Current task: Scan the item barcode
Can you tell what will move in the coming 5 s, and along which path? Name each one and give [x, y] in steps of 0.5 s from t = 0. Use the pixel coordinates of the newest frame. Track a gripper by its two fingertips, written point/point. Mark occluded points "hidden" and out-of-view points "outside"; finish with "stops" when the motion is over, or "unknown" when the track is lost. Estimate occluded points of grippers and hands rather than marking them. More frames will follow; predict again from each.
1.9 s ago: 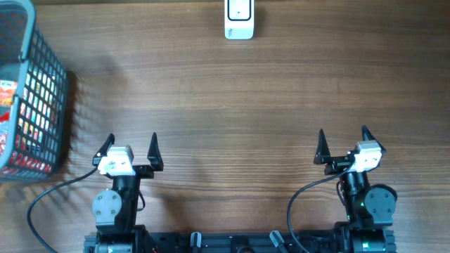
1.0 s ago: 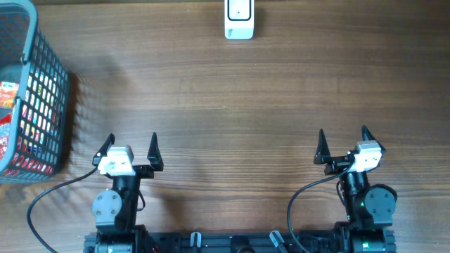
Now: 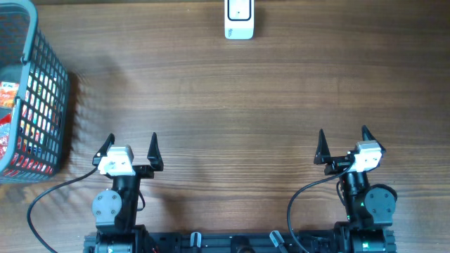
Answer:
robot's left gripper: [114, 135]/[152, 134] [114, 135]/[152, 134] [114, 135]/[152, 134] [114, 135]/[152, 134] [114, 135]/[152, 134] [114, 135]/[152, 134] [114, 135]/[152, 134] [115, 134]/[152, 133] [157, 130]/[189, 154] [130, 118]/[173, 143] [126, 87]/[169, 110]

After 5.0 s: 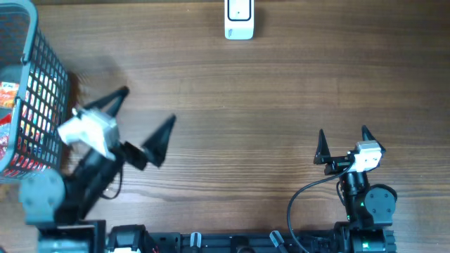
robot's left gripper: [126, 87]/[169, 110] [61, 53]/[112, 43] outside/[1, 37] outside outside outside outside outside/[16, 117] [10, 140]/[29, 113] [28, 117]/[49, 94] [32, 112]/[53, 92]

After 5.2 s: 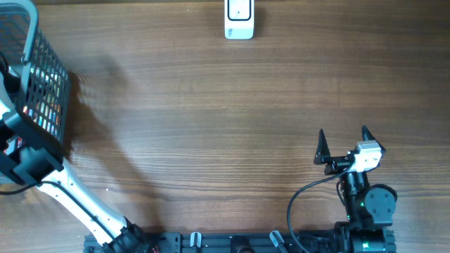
robot's left gripper: [35, 116]/[56, 96] [46, 105]/[46, 105] [32, 93]/[32, 93] [12, 95]/[35, 70] [21, 100]/[43, 77] [33, 105]/[55, 81] [41, 100]/[41, 100] [38, 99]/[38, 99] [16, 73]/[16, 73] outside/[27, 77] outside

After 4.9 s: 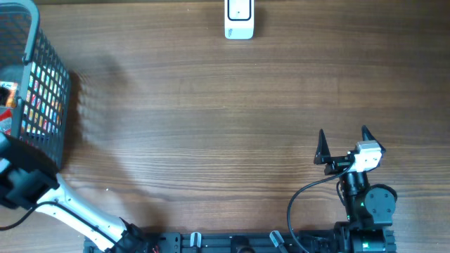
red snack bag: [8, 132] [8, 132] [8, 132] [8, 132] [8, 131] [4, 106] [0, 76] [42, 36] [133, 54] [160, 85] [164, 85]
robot's left gripper: outside/[1, 109] outside/[13, 129] outside/[12, 127] [5, 148]/[13, 136] [7, 137]/[7, 136] outside outside [26, 24]/[26, 23] [137, 57]/[138, 56] [163, 81]/[164, 81] [154, 81]/[168, 74]

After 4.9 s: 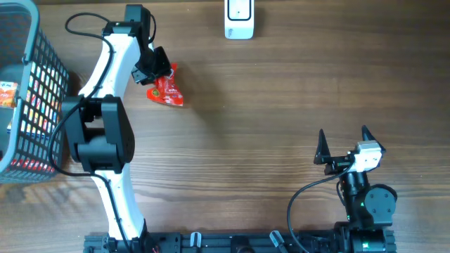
robot's left gripper: [156, 80]/[168, 75] [135, 78]/[160, 65] [74, 56]/[103, 30] [23, 48]/[45, 13] outside outside outside [10, 133]/[19, 101] [20, 133]/[27, 101] [31, 137]/[38, 106] [34, 126]/[38, 105]

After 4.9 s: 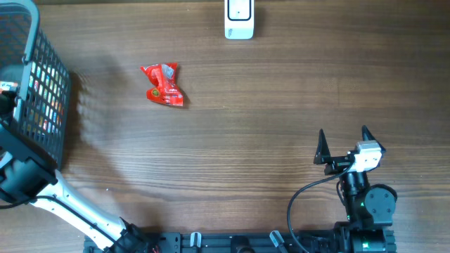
pale yellow snack bag: [39, 98] [39, 96] [39, 91] [38, 87] [37, 88] [38, 91] [38, 92] [36, 87] [32, 76] [16, 57] [1, 36]
robot's left gripper: [32, 133]/[38, 103] [36, 114]/[36, 114] [33, 112]/[33, 112] [25, 87]/[25, 87] [28, 90]/[27, 80] [35, 108]/[37, 76] [42, 113]/[45, 81] [42, 94]/[42, 89] [40, 86]/[40, 86] [19, 76]/[19, 76] outside

